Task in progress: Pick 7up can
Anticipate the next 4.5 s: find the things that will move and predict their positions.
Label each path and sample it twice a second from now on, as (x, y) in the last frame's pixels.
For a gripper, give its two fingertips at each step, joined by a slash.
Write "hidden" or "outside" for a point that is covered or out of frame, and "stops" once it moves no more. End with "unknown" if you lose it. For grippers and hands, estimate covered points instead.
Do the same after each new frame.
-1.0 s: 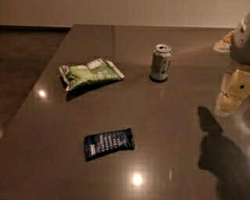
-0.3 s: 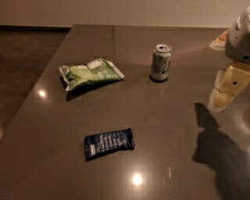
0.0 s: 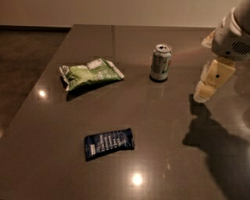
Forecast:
7up soda can: (161, 63) (161, 63) (161, 63) (161, 63) (161, 63) (161, 63) (161, 63) (161, 60) (161, 54) (160, 41)
robot gripper: (199, 100)/(203, 44) (187, 91)/(195, 42) (177, 80)/(193, 41) (170, 74)/(188, 40) (162, 71)/(181, 40) (158, 69)/(176, 40) (154, 67)/(172, 41) (156, 61)/(164, 50) (156, 55)/(164, 44) (156, 42)/(164, 30)

